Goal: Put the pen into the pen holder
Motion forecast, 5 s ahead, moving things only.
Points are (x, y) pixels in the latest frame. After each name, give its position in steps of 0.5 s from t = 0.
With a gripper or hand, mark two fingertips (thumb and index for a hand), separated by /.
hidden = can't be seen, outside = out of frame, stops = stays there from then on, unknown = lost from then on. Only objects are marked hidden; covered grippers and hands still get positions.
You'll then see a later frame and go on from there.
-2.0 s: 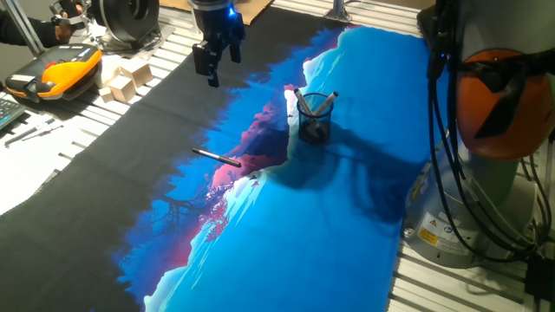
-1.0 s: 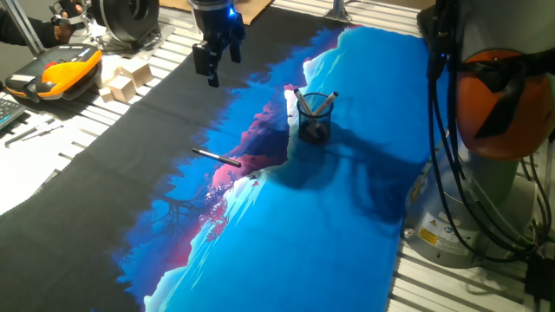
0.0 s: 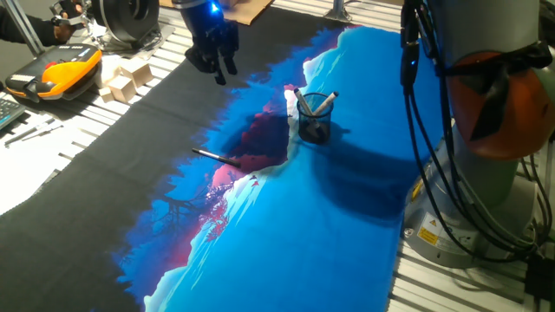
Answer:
human hand: (69, 25)/(79, 10) (69, 25)/(79, 10) (67, 23)/(77, 9) (45, 7)/(57, 1) outside outside outside outside outside outside (28, 19)/(40, 4)
gripper: (223, 82)/(232, 74) (228, 78)/(228, 78) (228, 78)/(228, 78) (227, 78)/(227, 78) (228, 78)/(228, 78) (227, 79)/(227, 79) (211, 95)/(212, 94) (200, 116)/(208, 110) (198, 133)/(206, 126) (200, 143)/(208, 135) (202, 150)/(209, 143)

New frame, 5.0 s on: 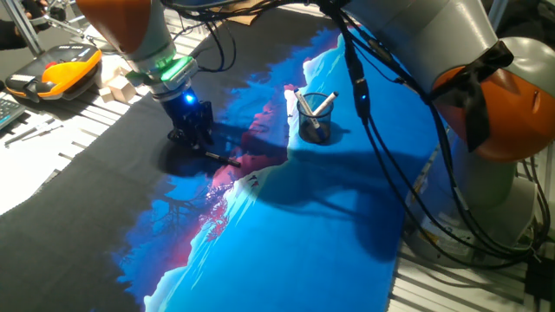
black and silver pen: (217, 158) (217, 158) (217, 158) (217, 158) (217, 158) (214, 152) (212, 138) (221, 119) (232, 98) (244, 81) (257, 74)
gripper: (203, 151)/(209, 143) (204, 153)/(211, 146) (206, 155)/(212, 147) (207, 157)/(213, 149) (208, 157)/(214, 149) (209, 152)/(211, 149) (205, 134)/(207, 131) (212, 115)/(214, 112) (223, 88)/(225, 86) (237, 74)/(239, 71) (250, 67)/(252, 64)

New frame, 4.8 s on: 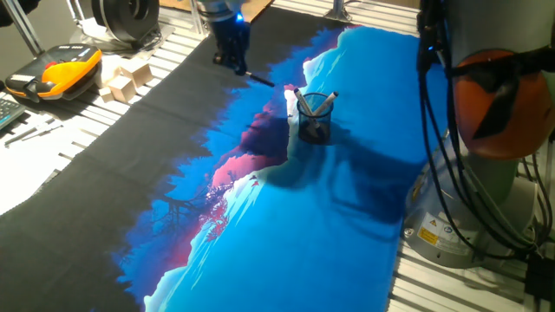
black and silver pen: (251, 76) (266, 70) (278, 70) (284, 72) (288, 74) (292, 77) (295, 82) stops
gripper: (242, 72)/(244, 69) (255, 66)/(257, 63) (267, 65)/(269, 62) (275, 67)/(277, 64) (278, 68)/(280, 66) (283, 72)/(286, 69) (287, 79)/(290, 77) stops

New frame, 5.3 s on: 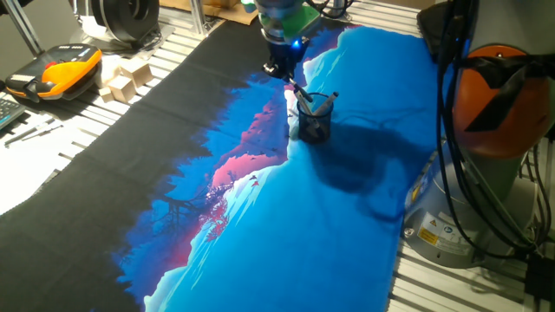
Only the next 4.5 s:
black and silver pen: (295, 85) (295, 85) (295, 85) (296, 85) (300, 84) (303, 83) (305, 85) (306, 88) stops
gripper: (287, 79)/(290, 77) (287, 79)/(290, 77) (287, 79)/(290, 77) (287, 79)/(290, 77) (290, 78)/(293, 75) (296, 77)/(299, 75) (298, 77)/(301, 75) (299, 81)/(302, 79) stops

